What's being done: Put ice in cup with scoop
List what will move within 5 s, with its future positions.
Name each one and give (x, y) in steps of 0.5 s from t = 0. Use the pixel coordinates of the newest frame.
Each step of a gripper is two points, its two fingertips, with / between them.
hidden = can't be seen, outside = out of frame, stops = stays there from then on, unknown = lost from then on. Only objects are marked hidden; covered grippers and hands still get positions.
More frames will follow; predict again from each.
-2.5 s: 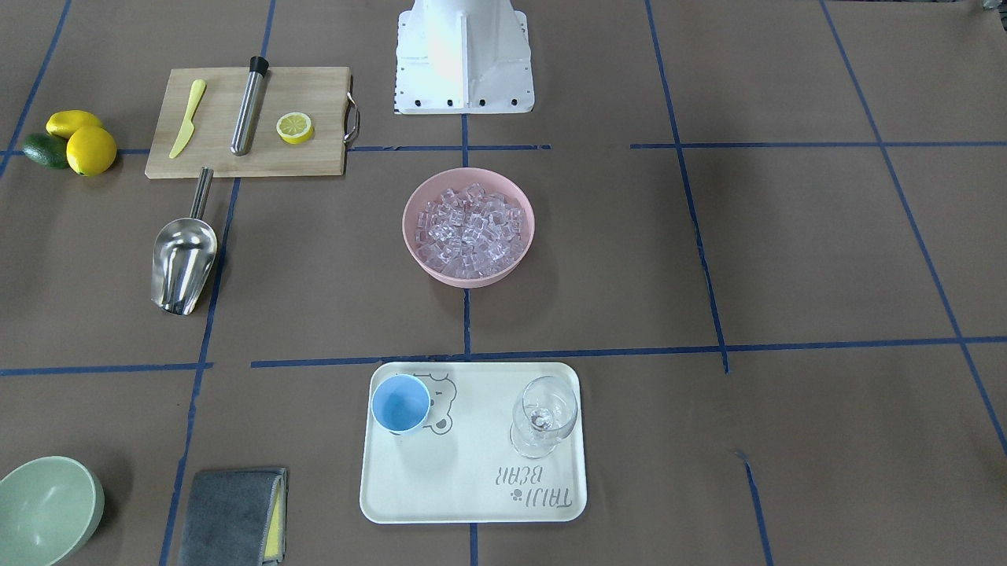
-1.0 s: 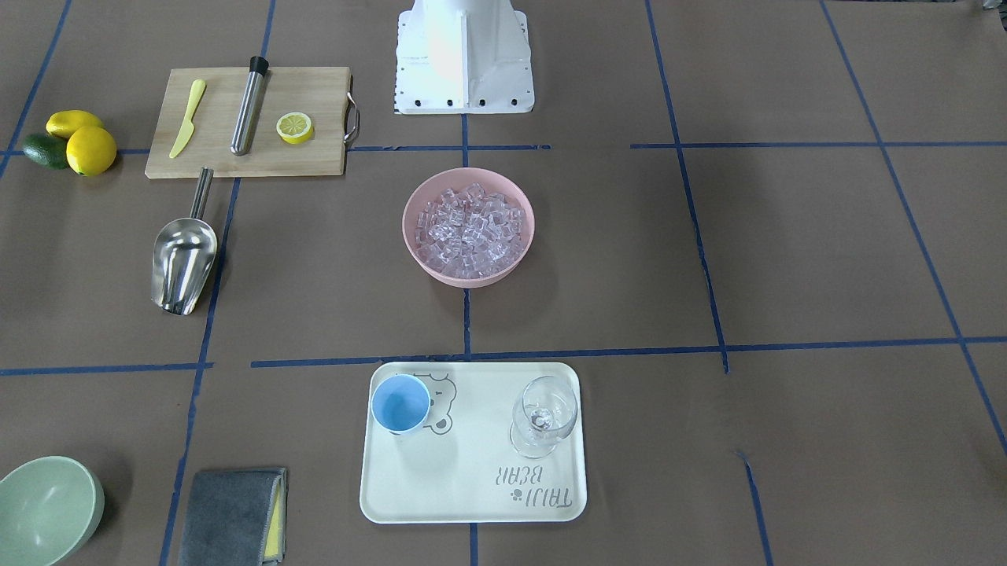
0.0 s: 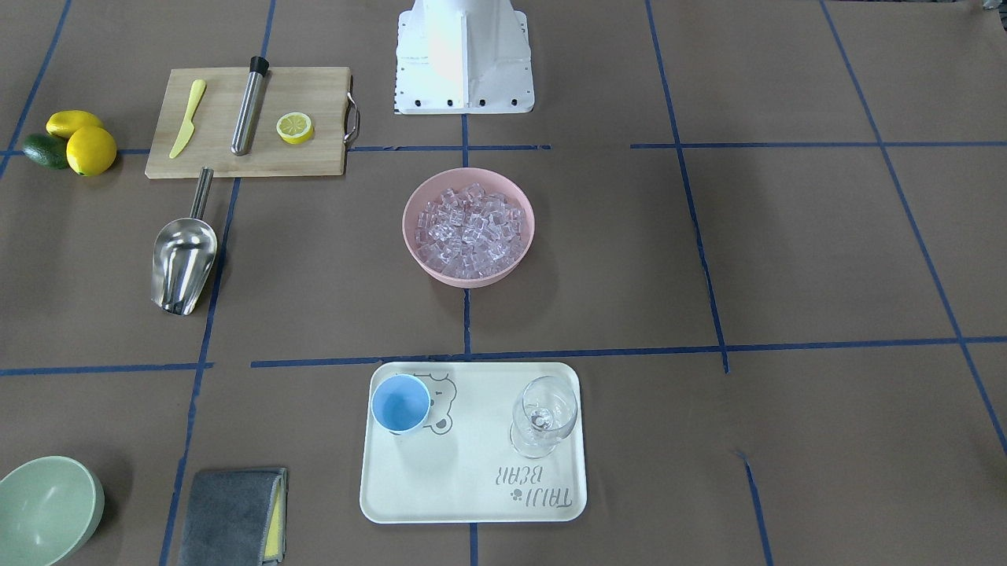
robot's left gripper: outside (915, 272)/(857, 225) (720, 270)/(689, 218) (607, 260)/(592, 210) (548, 264)/(539, 218) (533, 261)/(526, 216) stops
robot's right gripper: outside outside outside outside outside (33, 205)/outside (130, 184)/(71, 190) (175, 173)/(118, 175) (220, 182)/(166, 180) (232, 189)/(183, 186) (232, 191)/(199, 190)

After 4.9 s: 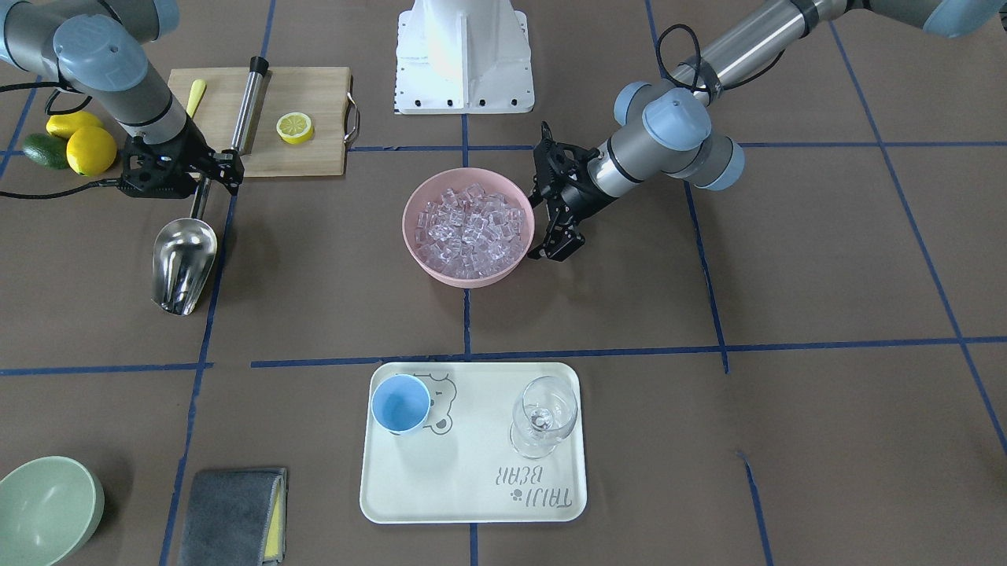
metal ice scoop: (186, 253) (190, 252) (205, 250) (247, 240) (313, 215) (361, 192) (395, 171) (400, 171) (404, 173) (408, 177) (412, 182)
robot's right gripper: (234, 191)/(197, 190) (221, 188)/(209, 188) (221, 182)/(209, 183) (244, 182)/(231, 187) (279, 159)/(266, 166) (304, 117)/(291, 124) (332, 97)/(321, 104) (354, 98)/(343, 105) (345, 94)/(335, 101) (349, 96)/(339, 104) (355, 108)/(345, 115)

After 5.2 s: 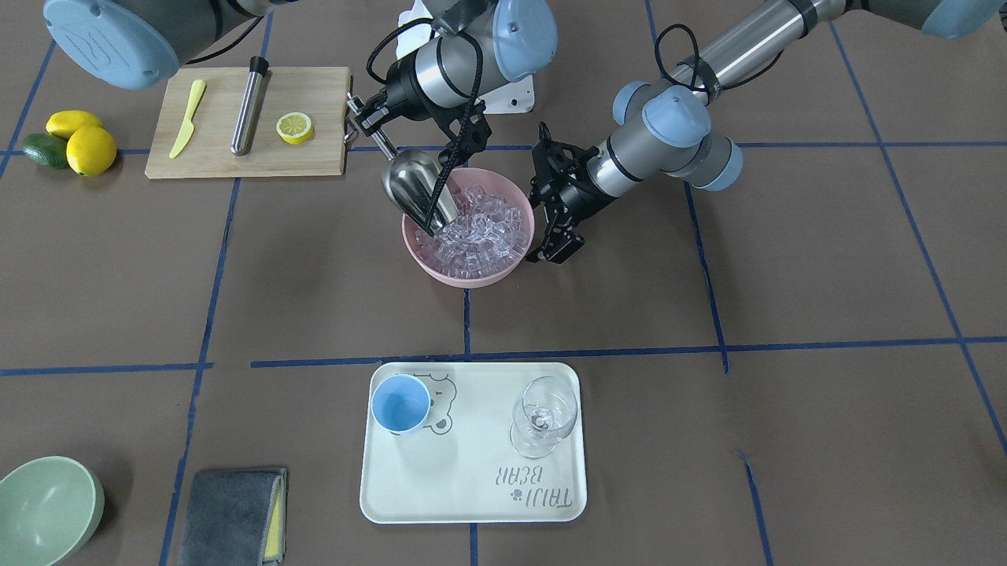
metal ice scoop: (414, 184) (416, 188) (419, 192) (412, 195) (396, 199) (381, 203) (368, 231) (357, 283) (358, 310) (360, 332) (359, 340)
robot's right gripper: (360, 115)/(351, 123) (370, 141)/(361, 149) (360, 152)/(351, 160) (342, 143)/(334, 151) (334, 139)/(324, 148) (322, 139)/(311, 148) (303, 156)/(290, 164) (306, 195)/(291, 203) (311, 242)/(296, 249) (309, 258)/(294, 265) (296, 252)/(282, 260)

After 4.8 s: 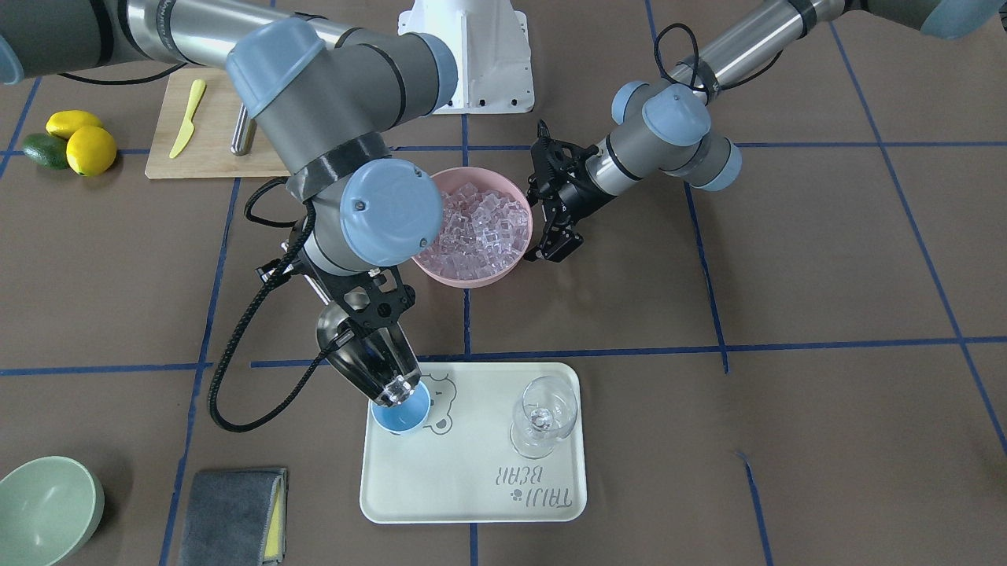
metal ice scoop: (362, 346) (355, 332) (351, 322) (350, 321) (345, 320) (338, 319) (305, 312) (265, 302) (225, 293) (161, 269) (133, 255)
robot's right gripper: (304, 256)/(290, 264) (283, 245)/(270, 253) (275, 236)/(261, 246) (272, 236)/(258, 246) (265, 239)/(253, 250) (254, 240)/(241, 251) (254, 238)/(242, 249) (240, 233)/(226, 244) (191, 212)/(174, 220) (172, 181)/(153, 182) (163, 162)/(146, 161)

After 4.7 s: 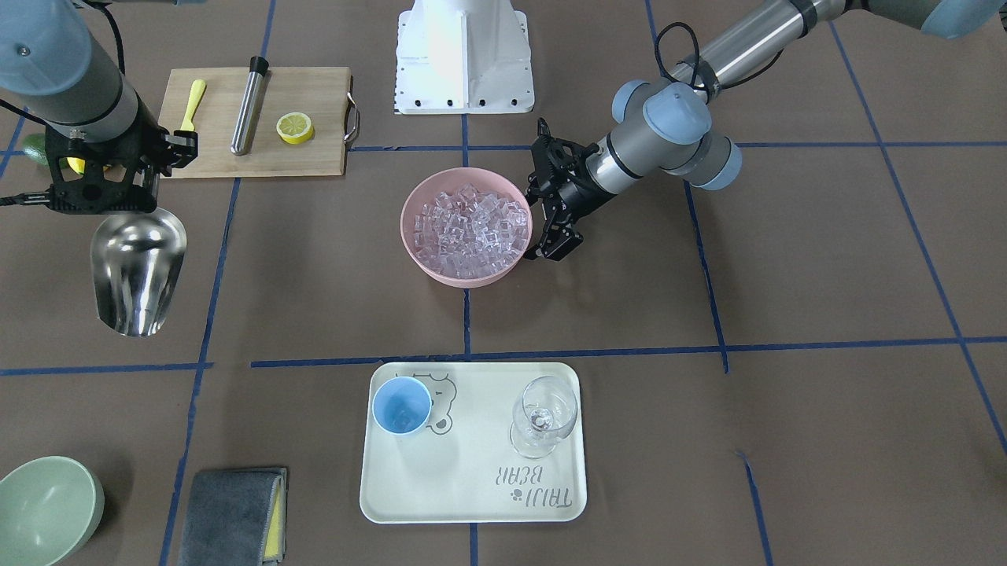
metal ice scoop: (137, 259) (130, 253) (126, 247) (145, 250) (164, 252) (175, 254) stops
robot's left gripper: (523, 266)/(514, 221) (524, 266)/(514, 222) (523, 266)/(513, 222) (523, 265)/(513, 221) (524, 265)/(514, 221) (525, 265)/(515, 221) (525, 265)/(515, 221) (527, 265)/(517, 221) (536, 271)/(525, 227) (572, 289)/(556, 244) (657, 321)/(630, 275)
robot's right gripper: (168, 170)/(150, 170) (160, 163)/(144, 162) (162, 167)/(148, 166) (182, 174)/(169, 173) (205, 189)/(193, 188) (222, 186)/(192, 184) (216, 186)/(162, 186) (148, 224)/(85, 226) outside outside outside

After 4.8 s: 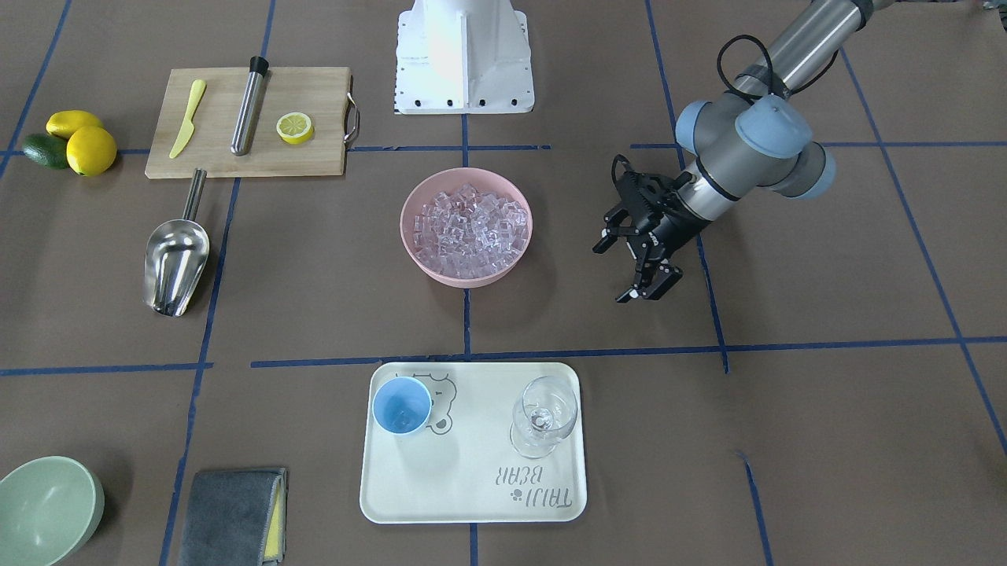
robot's left gripper: (613, 305)/(592, 260) (746, 348)/(710, 300) (934, 369)/(872, 324) outside outside outside outside outside outside stops

